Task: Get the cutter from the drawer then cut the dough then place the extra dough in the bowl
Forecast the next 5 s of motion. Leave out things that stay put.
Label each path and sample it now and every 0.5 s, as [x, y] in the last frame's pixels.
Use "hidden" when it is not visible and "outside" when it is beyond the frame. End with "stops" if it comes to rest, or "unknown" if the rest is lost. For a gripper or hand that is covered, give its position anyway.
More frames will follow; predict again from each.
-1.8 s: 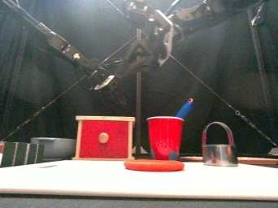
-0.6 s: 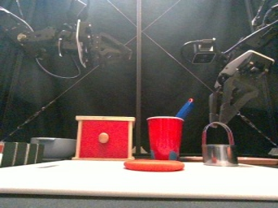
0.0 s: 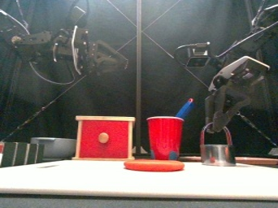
round metal dough cutter with handle: [217, 149] [202, 131] [178, 129] [158, 128] [155, 131] [151, 135] [152, 141] stops
robot's left gripper: [116, 60] [113, 65] [110, 70] [108, 73] [106, 74] [106, 75] [105, 75] [105, 76] [109, 64] [116, 67] [116, 87]
robot's right gripper: [216, 118] [201, 95] [167, 82] [159, 90] [155, 95] [153, 96] [153, 105] [155, 108] [154, 77] [178, 75] [176, 109]

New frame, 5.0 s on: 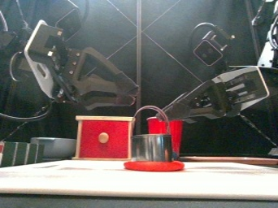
round metal dough cutter with handle: [151, 141] [151, 141] [151, 141] [151, 141] [151, 141] [151, 141] [152, 143] [152, 147] [152, 148] stops
robot's left gripper: [116, 87] [117, 102] [124, 113] [125, 114] [125, 118] [122, 123] [118, 140] [113, 160] [112, 163] [124, 134] [142, 114]
robot's right gripper: [176, 109] [175, 108] [175, 105] [177, 112] [169, 118] [172, 122] [173, 130] [177, 150] [177, 150] [173, 139] [166, 118]

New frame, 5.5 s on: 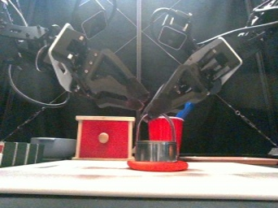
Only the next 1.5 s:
robot's left gripper: [128, 91] [115, 113] [111, 141] [115, 147]
robot's right gripper: [159, 109] [167, 109] [161, 105] [160, 110]

